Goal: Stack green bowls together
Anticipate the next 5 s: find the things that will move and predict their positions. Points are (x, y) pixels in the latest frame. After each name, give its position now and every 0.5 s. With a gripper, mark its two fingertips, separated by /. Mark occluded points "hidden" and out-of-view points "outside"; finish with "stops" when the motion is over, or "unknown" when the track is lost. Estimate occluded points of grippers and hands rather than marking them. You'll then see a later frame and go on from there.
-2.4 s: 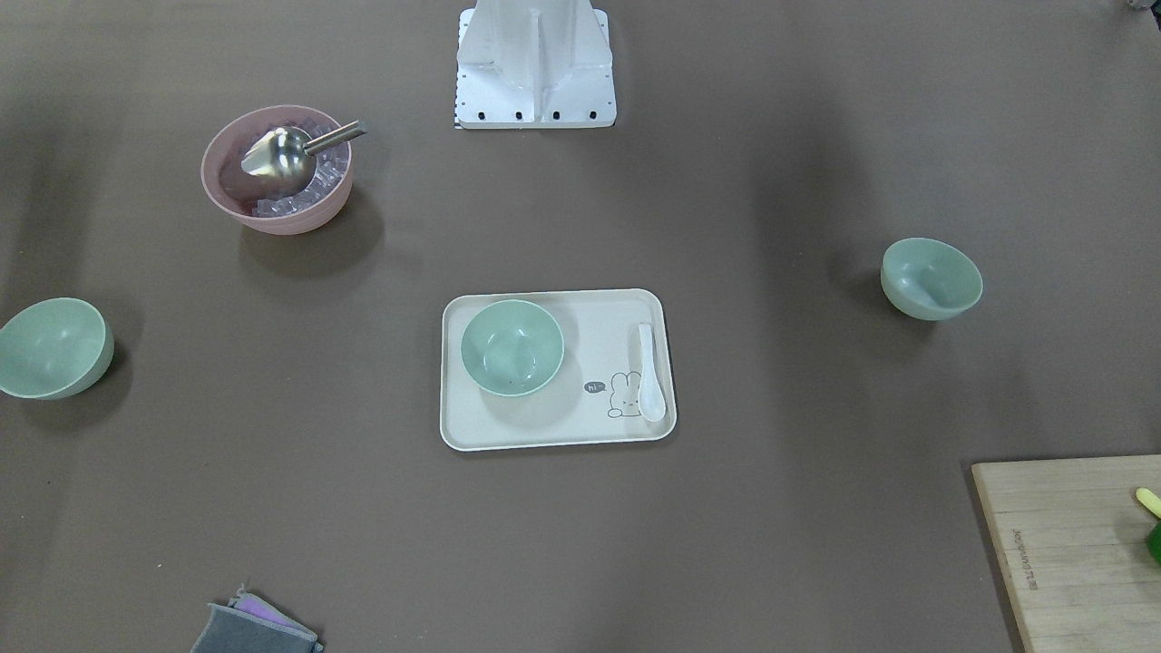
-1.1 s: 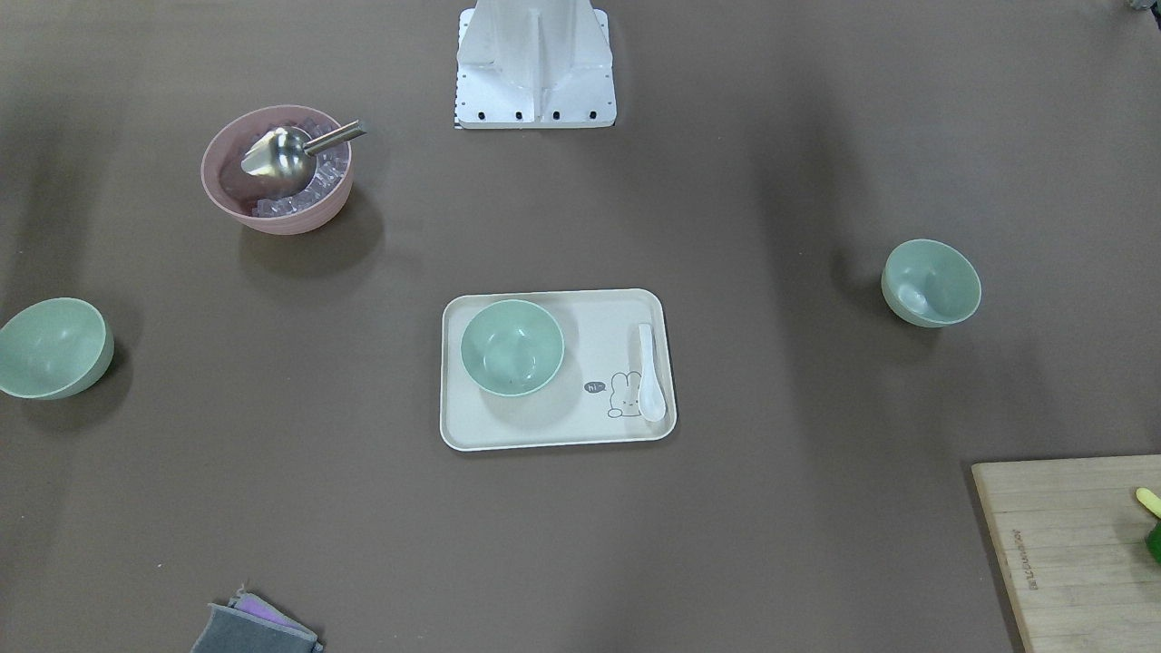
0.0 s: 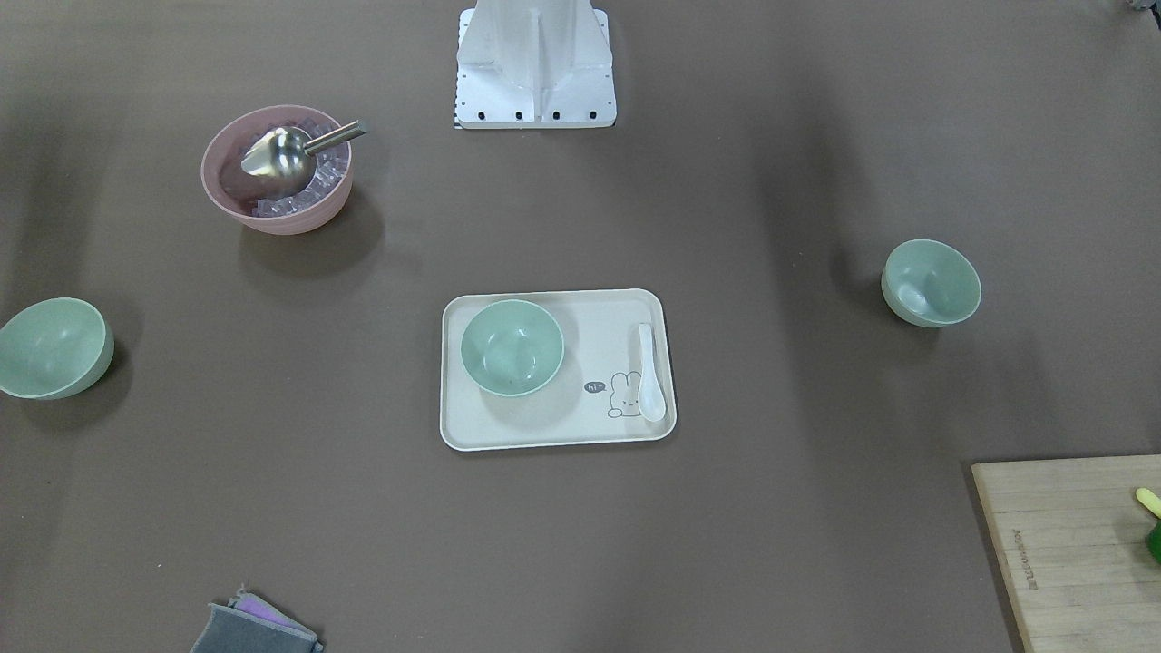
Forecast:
green bowl: (54, 348) (54, 348) (54, 348) (57, 351) (62, 358) (160, 342) (281, 320) (402, 298) (462, 285) (483, 299) (498, 317)
robot's left gripper: outside outside outside outside/(1157, 174) outside/(1152, 175) (1136, 209)/(1077, 205) (1033, 242)/(986, 241) (995, 264)/(957, 264) (983, 276)/(953, 276) (959, 282)/(957, 282) (952, 282)/(950, 282)
robot's right gripper: outside outside (7, 340)/outside (27, 362)/outside (10, 368)/(3, 369) (71, 361)/(68, 362) (251, 324)/(248, 324) (359, 297)/(356, 297) (421, 284)/(418, 284) (456, 288)/(453, 288) (458, 314)/(455, 314)

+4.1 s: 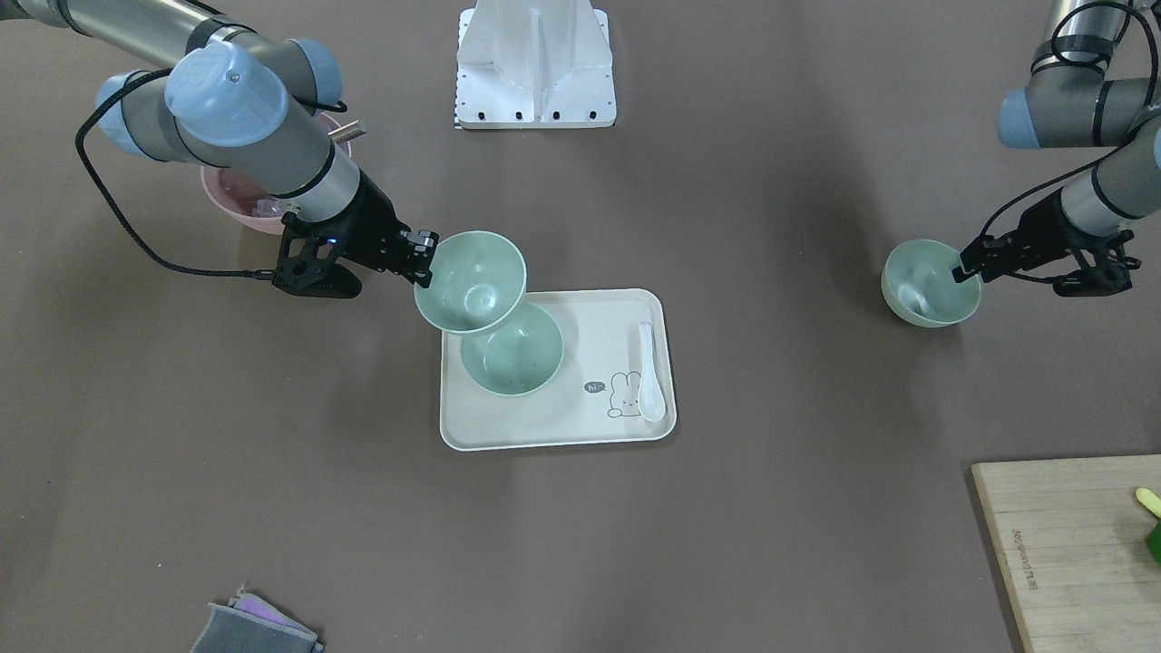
green bowl: (470, 283) (485, 301) (500, 319) (511, 335) stops
green bowl: (931, 283) (925, 283) (920, 283) (907, 283) (847, 285) (657, 292) (559, 299) (490, 310) (497, 329) (504, 342) (508, 341)
robot's left gripper: (980, 277)/(952, 277) (958, 282)/(956, 282) (952, 282)/(950, 282) (946, 281)/(944, 281) (829, 280)/(827, 280) (636, 274)/(634, 274) (545, 288)/(542, 289) (534, 297)/(532, 297) (549, 318)/(547, 319) (571, 323)/(542, 330) (723, 279)/(664, 289)
robot's right gripper: (427, 283)/(424, 283) (458, 292)/(455, 291) (459, 317)/(456, 316) (469, 325)/(465, 324) (412, 291)/(367, 282) (209, 289)/(151, 283) (90, 276)/(30, 277) (71, 273)/(12, 274) (71, 273)/(11, 273) (68, 273)/(8, 274) (47, 272)/outside

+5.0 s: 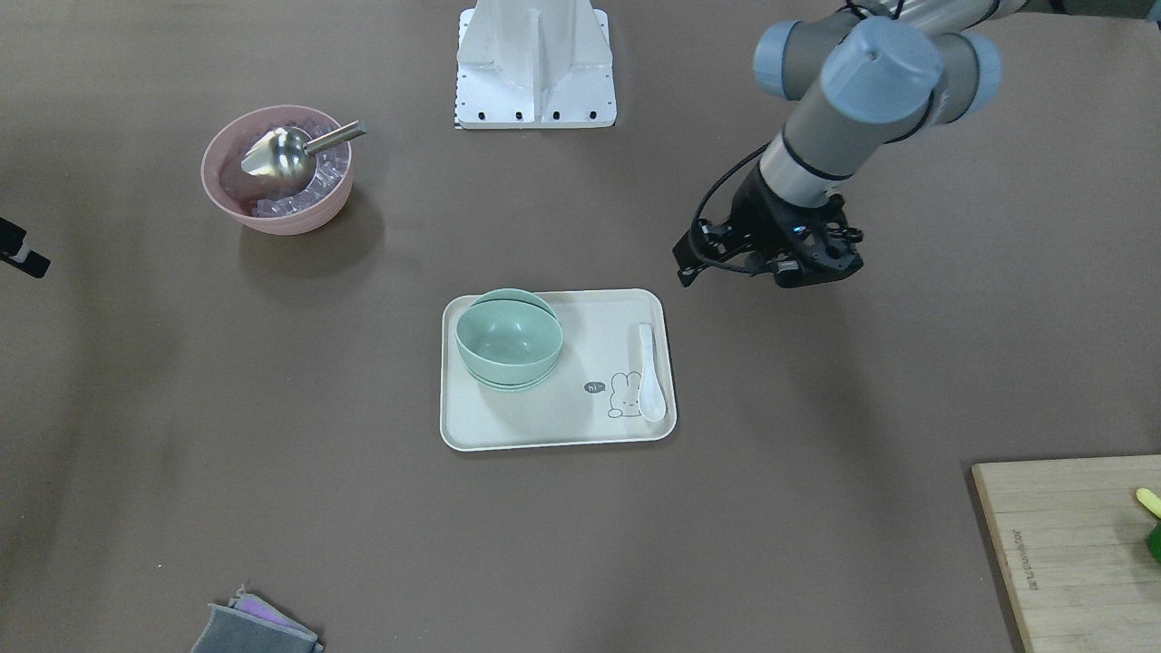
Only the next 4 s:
robot's left gripper: (743, 273)/(683, 282) (990, 230)/(920, 222) outside/(1105, 172) outside/(1159, 159) outside outside/(1159, 155) outside/(1158, 155) outside/(1159, 155) outside
robot's right gripper: (41, 271)/outside outside outside outside outside stops

